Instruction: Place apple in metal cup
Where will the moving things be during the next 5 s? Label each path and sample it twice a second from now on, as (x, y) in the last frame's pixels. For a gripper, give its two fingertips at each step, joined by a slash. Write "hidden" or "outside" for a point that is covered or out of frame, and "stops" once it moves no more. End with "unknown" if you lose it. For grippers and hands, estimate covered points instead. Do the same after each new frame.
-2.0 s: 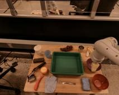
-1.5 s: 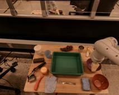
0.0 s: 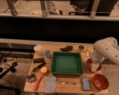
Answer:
robot's right gripper: (93, 70)/(90, 56) (86, 72)/(82, 58) (73, 74)/(68, 60) (63, 76)/(56, 62) (64, 76)/(57, 63) (64, 77)/(57, 63) (52, 73)/(45, 61) (52, 73)/(45, 61) (51, 73)/(44, 61) (43, 75)/(36, 63) (41, 75)/(35, 64)

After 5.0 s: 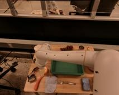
yellow-red apple: (44, 70) (44, 70) (44, 70) (44, 70) (44, 70) (44, 70) (44, 70) (44, 69) (46, 66) (48, 63) (51, 58)
robot's right gripper: (41, 75)/(35, 64) (42, 75)/(36, 65) (42, 75)/(36, 65) (44, 75)/(38, 65) (45, 75)/(39, 65) (45, 75)/(40, 66) (44, 74)/(41, 67) (45, 73)/(41, 66) (45, 70)/(42, 63) (47, 65)/(46, 60) (50, 60)/(49, 55)

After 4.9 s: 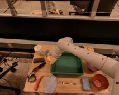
yellow-red apple: (50, 59) (55, 55) (59, 54) (59, 54) (60, 53) (66, 50) (71, 47) (73, 45) (74, 44) (77, 43) (78, 44)
robot's right gripper: (50, 61)/(48, 56) (55, 57)/(53, 52) (59, 55)/(58, 51) (58, 55)/(57, 51) (59, 55)/(58, 50) (65, 52)/(64, 47) (71, 47)/(71, 43) (72, 46)/(72, 41) (72, 45)/(73, 41) (75, 44)/(76, 40) (77, 45)/(78, 41)

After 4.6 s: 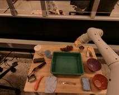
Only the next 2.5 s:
yellow-red apple: (77, 43) (79, 44) (79, 44) (80, 45) (81, 45) (81, 46)
robot's right gripper: (76, 44)/(77, 40) (77, 45)/(78, 41) (78, 45)/(79, 42) (79, 46)/(80, 42) (80, 46)/(81, 42) (80, 46)/(81, 42)

